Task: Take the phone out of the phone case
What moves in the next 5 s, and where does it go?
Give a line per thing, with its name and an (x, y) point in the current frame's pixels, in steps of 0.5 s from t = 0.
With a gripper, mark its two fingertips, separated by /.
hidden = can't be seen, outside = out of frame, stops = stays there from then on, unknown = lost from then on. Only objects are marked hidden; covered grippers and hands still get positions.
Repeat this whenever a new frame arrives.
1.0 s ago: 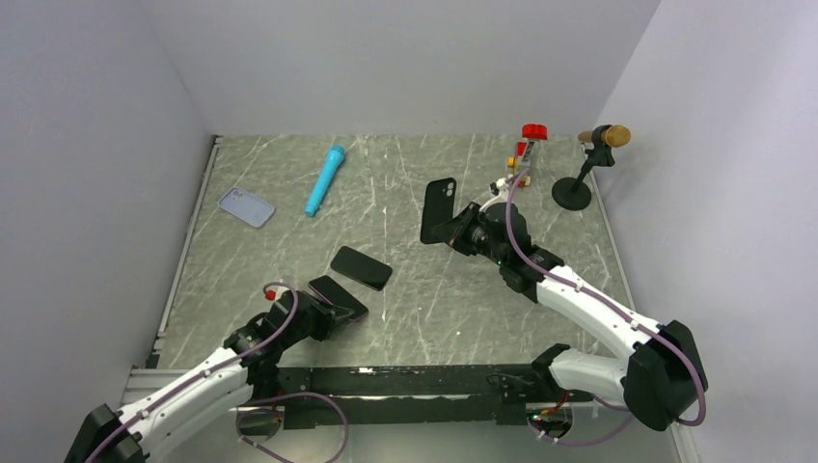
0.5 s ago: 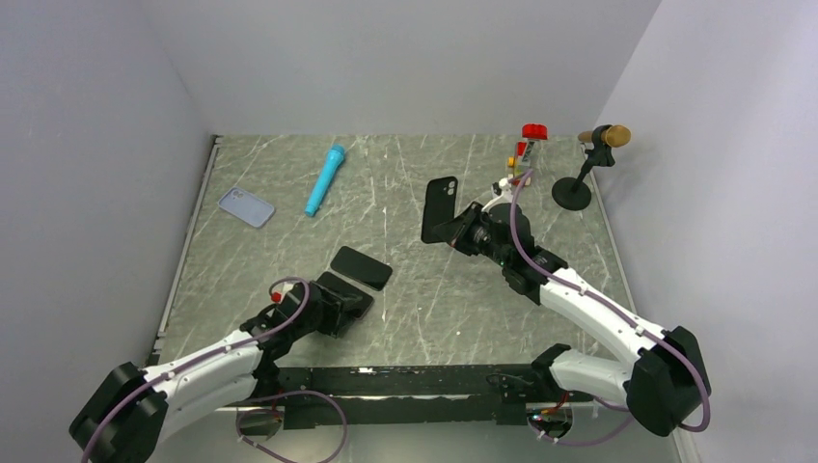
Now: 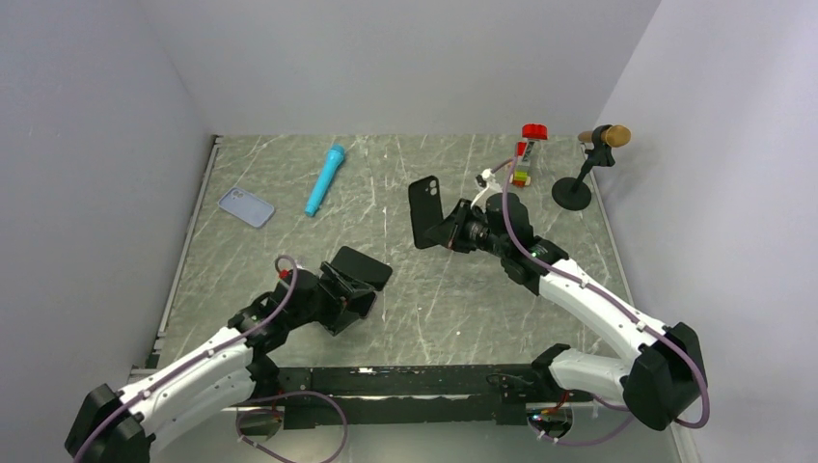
black phone case: (427, 212) (396, 229) (373, 242) (343, 236) (293, 232) (252, 241) (233, 242) stops
robot's left gripper: (358, 314)/(372, 288) (371, 274)/(385, 265) (364, 263)/(368, 261) (360, 255)/(360, 255) (278, 245)/(279, 244) (228, 248)/(228, 248) (225, 252)/(225, 251) (226, 243)/(227, 241) (224, 245)/(227, 236) (219, 250)/(231, 221) (265, 208)/(287, 188)
robot's right gripper: (428, 233)/(430, 233) (399, 255)/(401, 255) (385, 264)/(385, 264) (375, 269)/(379, 269) (391, 255)/(420, 257) (396, 254)/(425, 256) (406, 253)/(435, 254) (403, 256)/(432, 259) (399, 257)/(427, 260) (398, 259)/(425, 263) (406, 258)/(434, 265)

